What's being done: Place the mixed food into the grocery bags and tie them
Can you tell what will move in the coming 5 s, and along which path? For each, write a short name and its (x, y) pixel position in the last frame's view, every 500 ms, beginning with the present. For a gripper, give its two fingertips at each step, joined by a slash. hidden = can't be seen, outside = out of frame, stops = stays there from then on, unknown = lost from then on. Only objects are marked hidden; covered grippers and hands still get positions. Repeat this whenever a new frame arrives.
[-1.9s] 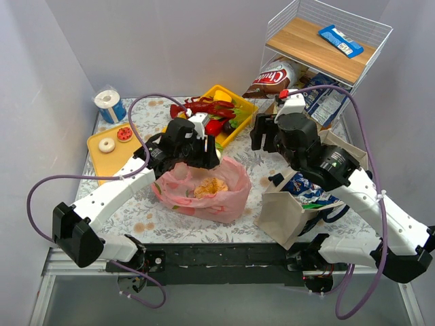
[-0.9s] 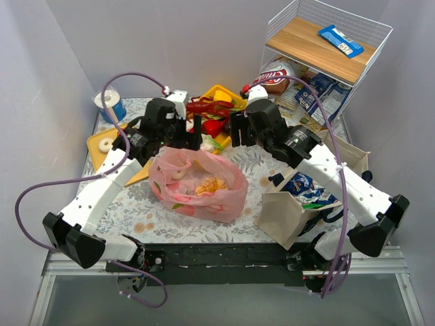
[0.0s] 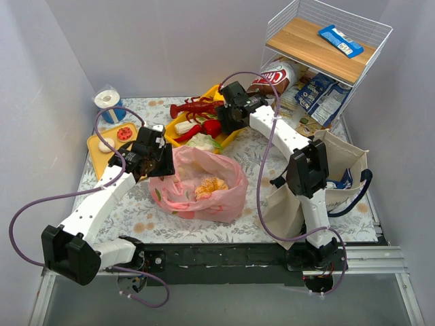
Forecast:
dark purple round fruit: hidden hidden hidden hidden (201, 144) hidden (209, 174) stops
red bell pepper: (213, 128) (213, 128) (213, 128) (212, 128) hidden (211, 128) hidden (211, 128) (211, 128) (211, 125) (215, 118)
robot's left gripper: (163, 172)/(173, 171) (166, 173)/(167, 173) (165, 175)/(166, 174) (166, 164)/(167, 164) (165, 166)/(166, 165) (165, 169)/(166, 169) (157, 172)/(158, 171) (143, 178)/(144, 177) (146, 179)/(147, 178) (147, 179)/(148, 178) (150, 177)/(151, 176)
robot's right gripper: (226, 132)/(241, 126) (225, 129)/(239, 123) (226, 130)/(237, 124) (221, 117)/(232, 111) (204, 164)/(214, 153) (200, 178)/(212, 161) (200, 135)/(214, 124) (204, 131)/(219, 125) (205, 133)/(219, 126) (211, 128)/(213, 127) (221, 125)/(222, 124)

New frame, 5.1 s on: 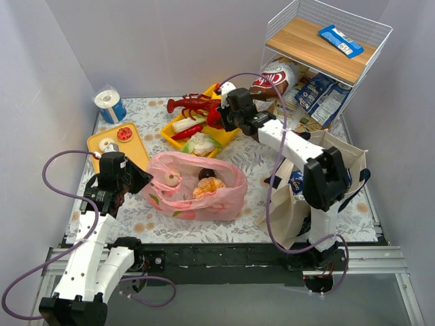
pink plastic bag: (195, 187) (196, 186) (198, 184) (200, 183) (201, 183) (202, 183) (201, 183) (201, 183) (202, 185) (206, 188) (206, 188)
red bell pepper: (215, 117) (193, 159) (203, 180) (189, 181) (188, 181) (188, 181) (189, 182) (190, 182) (192, 183) (196, 186) (196, 186)
robot's left gripper: (151, 176)/(151, 175) (157, 173)/(158, 173) (161, 170)/(162, 169) (163, 167)/(164, 167) (165, 166)/(165, 165) (166, 166)/(166, 165) (150, 147)/(171, 142) (174, 126)/(189, 136) (200, 135)/(207, 148) (210, 154)/(214, 164) (200, 145)/(212, 158)
robot's right gripper: (222, 123)/(222, 122) (203, 165)/(203, 164) (211, 185)/(213, 182) (197, 187)/(209, 171) (190, 180)/(200, 171) (188, 174)/(188, 174) (197, 134)/(197, 134) (204, 149)/(204, 149) (210, 144)/(210, 144) (215, 140)/(215, 140) (213, 140)/(213, 140)

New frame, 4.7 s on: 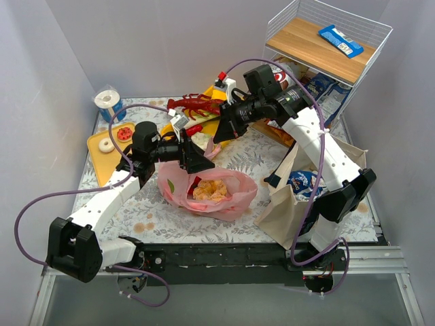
pink plastic bag: (206, 188) (206, 188) (206, 188) (206, 188) (207, 189) (207, 190) (202, 193) stops
robot's left gripper: (209, 156)/(215, 165) (196, 139)/(210, 154) (209, 140)/(220, 157) (215, 141)/(224, 155) (219, 155)/(222, 160) (218, 157)/(218, 158) (199, 172)/(200, 172) (196, 174)/(197, 174) stops
robot's right gripper: (214, 140)/(214, 140) (212, 140)/(212, 140) (211, 142)/(211, 142) (210, 142)/(210, 142) (214, 134)/(214, 134) (214, 134)/(214, 134) (228, 172)/(233, 168) (241, 212)/(246, 209) (232, 209)/(245, 201) (224, 199)/(234, 194) (238, 216)/(251, 209)

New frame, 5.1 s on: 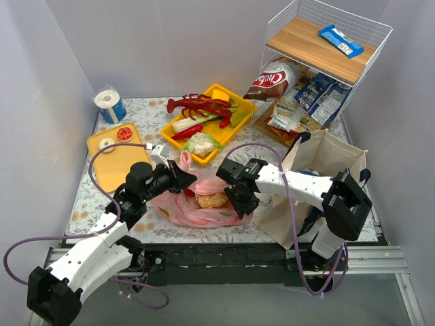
pink plastic bag: (201, 196) (201, 192) (207, 193) (210, 193) (210, 192) (211, 185) (212, 186) (216, 185) (214, 182) (212, 185) (211, 185)
red bell pepper: (191, 192) (190, 190) (194, 192) (197, 193) (197, 193) hidden hidden hidden hidden (206, 196) (205, 196)
orange pastry: (211, 198) (211, 193) (216, 189) (220, 186) (222, 185) hidden hidden (228, 188) (228, 188) (225, 189) (224, 190)
robot's left gripper: (196, 177)/(197, 177) (189, 173)/(190, 173) (179, 168)/(180, 168) (186, 168)/(187, 168) (185, 168)/(186, 168) (173, 158)/(174, 158) (161, 174)/(162, 173) (202, 158)/(202, 158) (226, 158)/(227, 159) (217, 159)/(225, 163) (210, 157)/(222, 161)
robot's right gripper: (240, 217)/(246, 214) (234, 183)/(234, 183) (234, 164)/(234, 164) (216, 164)/(235, 148) (206, 174)/(217, 154) (230, 122)/(230, 122) (284, 160)/(284, 160) (261, 136)/(261, 136) (214, 143)/(214, 143) (205, 141)/(205, 141) (205, 139)/(205, 139)

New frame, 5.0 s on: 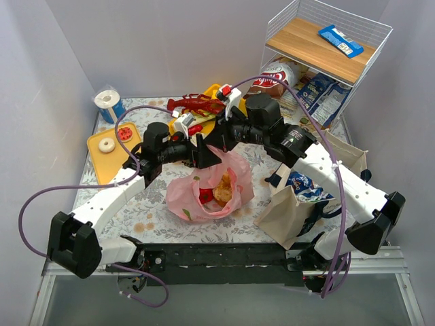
robot's left gripper: (210, 157)/(222, 161) (201, 144)/(216, 155) (205, 130)/(222, 139) (221, 133)/(235, 142) (230, 138)/(231, 139) (229, 143)/(229, 143) (229, 144)/(230, 145) (229, 145)/(229, 145) (204, 130)/(221, 137) (184, 154)/(200, 167) (193, 171)/(206, 181)
robot's right gripper: (205, 139)/(205, 139) (210, 134)/(210, 134) (211, 129)/(211, 129) (215, 125)/(215, 125) (217, 124)/(219, 123) (233, 138)/(246, 125) (225, 157)/(234, 141) (224, 159)/(226, 156) (231, 153)/(231, 153) (236, 152)/(236, 152) (235, 154)/(235, 154)

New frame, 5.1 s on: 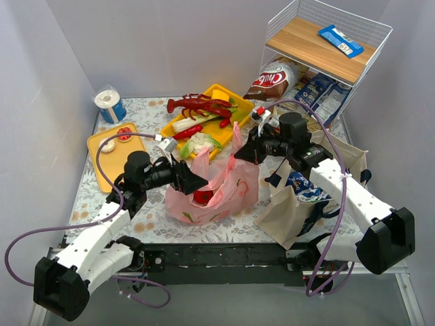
robot's left gripper: (195, 172)/(208, 181) (208, 170)/(209, 170) (212, 167)/(212, 167) (193, 159)/(208, 167) (193, 165)/(207, 174) (202, 154)/(212, 161) (209, 162)/(210, 162) (209, 160)/(209, 160) stops
robot's right gripper: (235, 154)/(235, 154) (228, 157)/(228, 157) (217, 180)/(217, 180) (218, 178)/(218, 178) (217, 177)/(217, 177) (217, 177)/(217, 177) (219, 171)/(226, 160) (220, 145)/(230, 137) (213, 138)/(222, 133) (211, 138)/(211, 138) (203, 166)/(203, 166)

